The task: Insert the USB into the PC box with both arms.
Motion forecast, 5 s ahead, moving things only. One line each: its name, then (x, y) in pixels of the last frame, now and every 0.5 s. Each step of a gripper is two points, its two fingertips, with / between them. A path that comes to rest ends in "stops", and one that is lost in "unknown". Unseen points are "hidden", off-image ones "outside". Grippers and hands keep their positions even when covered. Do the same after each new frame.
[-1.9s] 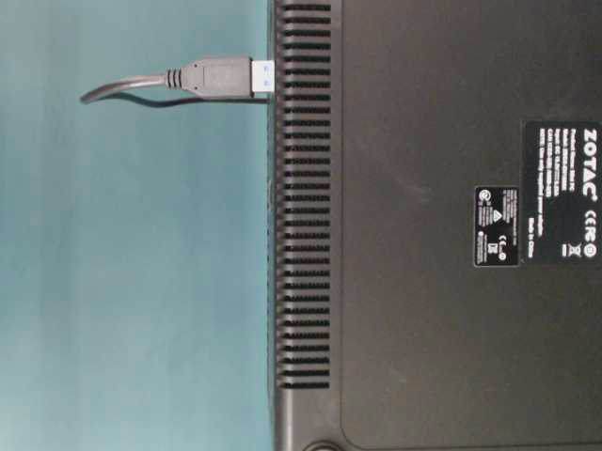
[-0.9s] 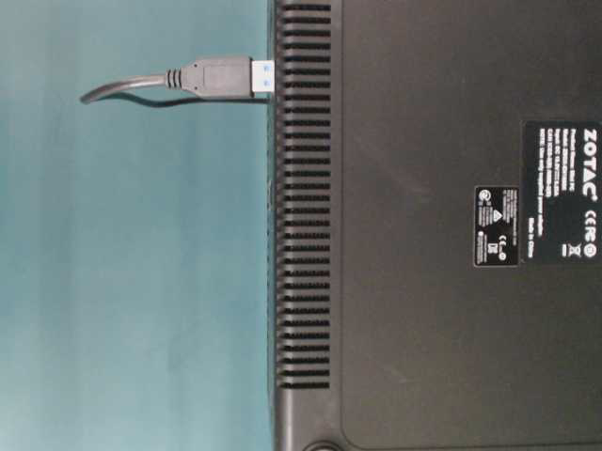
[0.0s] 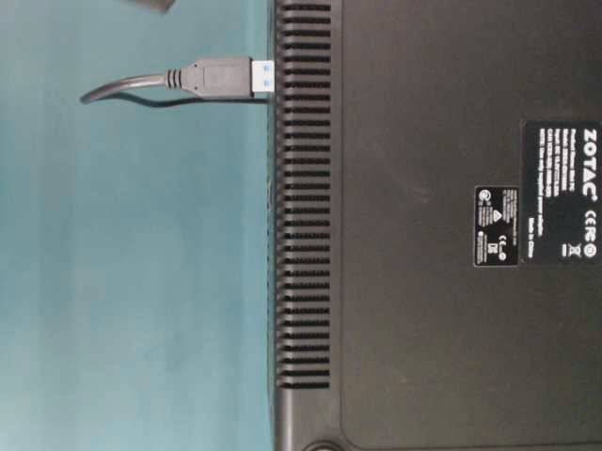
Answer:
black USB plug with cable: (224, 78) (224, 78) (224, 78) (224, 78) (213, 88) (185, 112) (157, 137) (204, 190) (215, 205) (219, 205) (227, 202)
black robot gripper: (168, 6)/(166, 4) (198, 36)/(194, 37) (202, 52)/(198, 54) (205, 68)/(203, 71) (197, 89)/(196, 92) (171, 118)/(171, 119) (145, 147)/(145, 145) (195, 199)/(194, 195) (208, 215)/(206, 211) (216, 216)/(214, 211) (229, 212)/(226, 208)

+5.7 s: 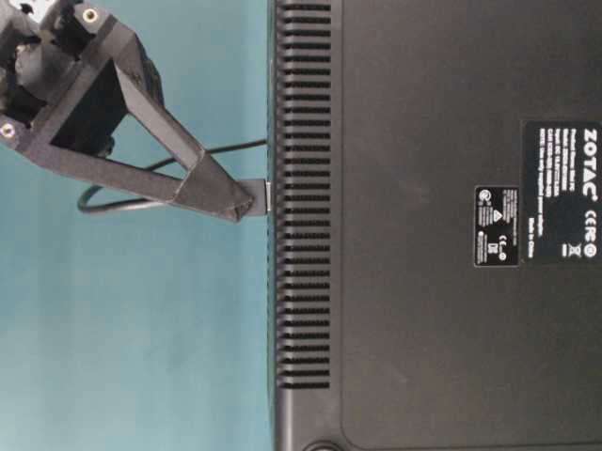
black robot gripper: (246, 207)/(243, 203) (247, 208)/(243, 204) (187, 213)/(189, 207) (171, 210)/(172, 205) (180, 204)/(180, 201) (185, 200)/(185, 197) (186, 201)/(186, 198) (188, 202)/(188, 199) (190, 198)/(190, 197) (193, 192)/(193, 193) (194, 192)/(194, 193)

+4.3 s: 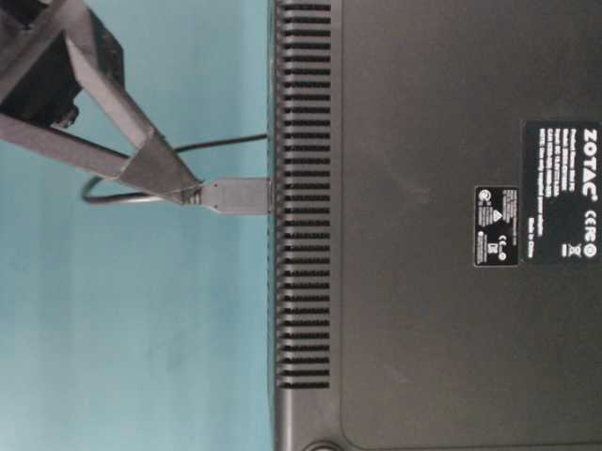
black robot gripper: (193, 193)/(193, 193) (194, 192)/(194, 193) (194, 192)/(194, 193) (194, 189)/(194, 189) (188, 171)/(189, 170) (182, 153)/(183, 151) (165, 134)/(167, 131) (112, 113)/(116, 109) (84, 85)/(89, 82) (64, 42)/(69, 39) outside

